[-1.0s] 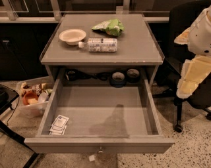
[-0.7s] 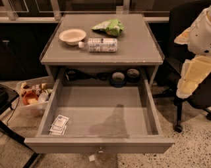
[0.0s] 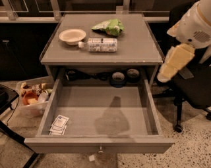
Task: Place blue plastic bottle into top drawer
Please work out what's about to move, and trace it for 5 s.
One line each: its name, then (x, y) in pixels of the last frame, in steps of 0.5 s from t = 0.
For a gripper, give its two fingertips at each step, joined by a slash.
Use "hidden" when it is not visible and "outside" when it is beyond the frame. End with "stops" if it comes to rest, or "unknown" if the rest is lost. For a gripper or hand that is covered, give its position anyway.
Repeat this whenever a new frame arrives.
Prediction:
robot gripper with yellow fingers: (162, 80)/(168, 32) (143, 68)/(150, 33) (125, 56)/(132, 33) (111, 49)/(118, 33) (107, 50)/(114, 35) (103, 51)/(110, 37) (99, 52)/(106, 38) (97, 52)/(103, 39) (95, 51)/(101, 39) (99, 51)/(103, 41) (105, 52)/(109, 40)

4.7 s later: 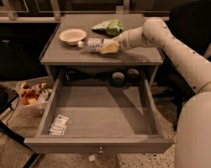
clear plastic bottle with white cap: (99, 45) (104, 44) (109, 47) (104, 62) (101, 75) (98, 85) (98, 90) (97, 93) (97, 96) (96, 102) (95, 106)
robot gripper with yellow fingers: (101, 52)/(105, 41) (107, 52)/(111, 39) (112, 56)/(116, 41) (109, 70)/(112, 54) (107, 83)/(108, 67) (105, 92)/(105, 76) (104, 96)/(104, 81) (103, 99)/(103, 84) (102, 102)/(103, 88) (102, 108)/(102, 94) (100, 112)/(101, 99)

